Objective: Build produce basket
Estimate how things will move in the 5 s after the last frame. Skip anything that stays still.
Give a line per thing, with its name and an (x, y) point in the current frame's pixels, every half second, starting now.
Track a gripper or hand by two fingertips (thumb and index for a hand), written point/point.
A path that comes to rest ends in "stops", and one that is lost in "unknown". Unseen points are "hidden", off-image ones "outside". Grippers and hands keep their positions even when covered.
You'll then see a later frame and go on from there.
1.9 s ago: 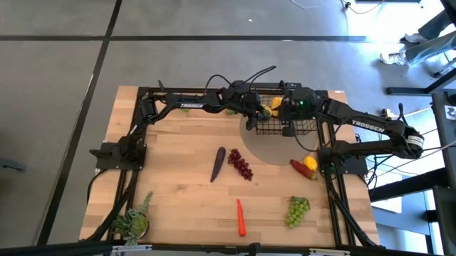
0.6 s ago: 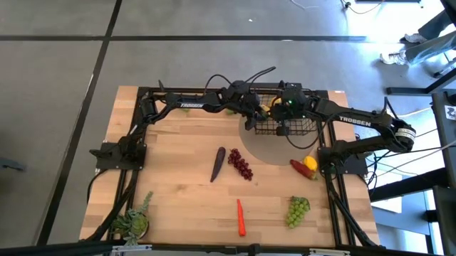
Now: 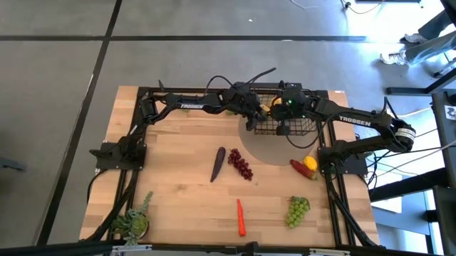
robot's left gripper: (265, 111)/(266, 118) (266, 113)/(267, 120) (265, 113)/(266, 120) (265, 114)/(266, 120) (265, 114)/(266, 120) (265, 114)/(266, 120) (264, 112)/(266, 119) (265, 111)/(266, 120) (265, 107)/(266, 117) (269, 103)/(270, 113) (267, 97)/(269, 108)

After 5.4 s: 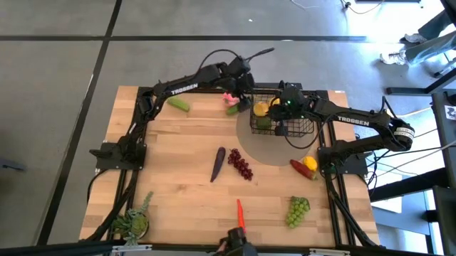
human hand: (222, 250)/(226, 242) outside outside outside outside outside outside outside outside outside (197, 243)/(191, 235)
robot's left gripper: (248, 92)/(252, 103) (235, 103)/(237, 113) (226, 105)/(229, 116) (212, 108)/(213, 118) (193, 110)/(196, 121) (189, 117)/(192, 126) (189, 116)/(192, 126) (194, 107)/(200, 116) (215, 101)/(217, 112) (220, 92)/(223, 103) (221, 94)/(223, 105)
robot's right gripper: (266, 114)/(266, 113) (266, 114)/(266, 113) (268, 117)/(268, 116) (287, 119)/(287, 118) (291, 123)/(291, 122) (288, 128)/(288, 128) (296, 148)/(296, 148) (302, 153)/(302, 153) (301, 152)/(301, 152) (300, 148)/(300, 148) (300, 145)/(300, 144)

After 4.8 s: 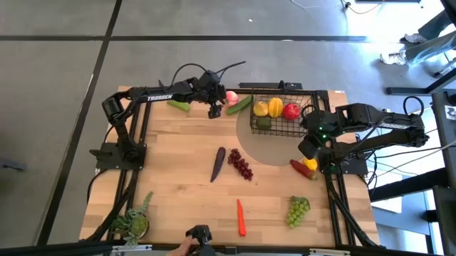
human hand: (197, 243)/(190, 235) (198, 242)/(192, 234) (200, 242)/(195, 233) (202, 240)/(197, 232) (202, 238)/(197, 231) (202, 238)/(197, 230) (200, 235)/(196, 229) stops

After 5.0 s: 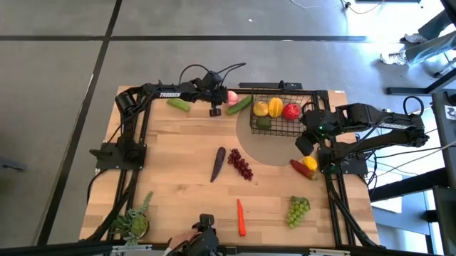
pink peach: (230, 98) (230, 98) (231, 97) (231, 97) (231, 97) (231, 98) (230, 95) (229, 93) (237, 93) (250, 95) (263, 97)
robot's left gripper: (224, 98)/(224, 100) (224, 99)/(224, 100) (224, 97)/(224, 99) (224, 98)/(224, 99) (224, 98)/(225, 99) (225, 98)/(225, 100) (225, 99)/(225, 99) (225, 93)/(225, 93) (226, 81)/(226, 81) (238, 77)/(238, 77) (257, 92)/(257, 92)
robot's right gripper: (297, 140)/(297, 140) (297, 140)/(297, 140) (297, 140)/(297, 140) (297, 140)/(297, 140) (297, 140)/(297, 140) (297, 140)/(297, 140) (297, 140)/(297, 140) (297, 140)/(297, 140) (298, 136)/(298, 136) (302, 121)/(302, 121) (305, 111)/(305, 111)

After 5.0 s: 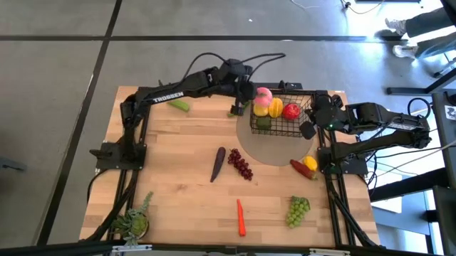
pink peach: (263, 97) (271, 110) (276, 120) (276, 122) (279, 123) (285, 125) stops
robot's left gripper: (257, 92)/(257, 92) (268, 109)/(268, 109) (274, 119)/(274, 119) (274, 120)/(274, 120) (275, 121)/(275, 121) (276, 120)/(275, 123) (270, 101)/(270, 103) (244, 89)/(245, 91) (220, 99)/(220, 101) (212, 101)/(213, 102) (195, 107)/(196, 109)
robot's right gripper: (305, 111)/(305, 111) (306, 111)/(306, 111) (306, 109)/(306, 109) (305, 111)/(305, 111) (303, 114)/(303, 114) (303, 114)/(303, 114) (299, 116)/(299, 116) (295, 123)/(295, 123) (301, 135)/(301, 135) (306, 147)/(306, 147) (294, 163)/(294, 163)

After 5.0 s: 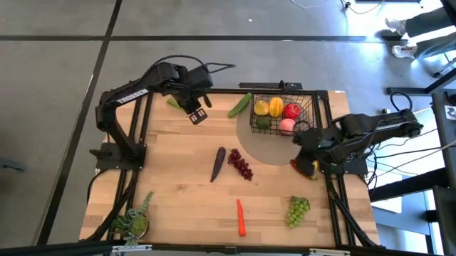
robot's right gripper: (294, 163)/(294, 163) (260, 158)/(260, 157) (231, 150)/(234, 147) (228, 154)/(230, 150) (229, 152)/(232, 149) (230, 152)/(231, 150) (232, 150)/(232, 150) (234, 151)/(234, 151) (231, 148)/(233, 145) (228, 152)/(232, 147) (228, 152)/(231, 148)

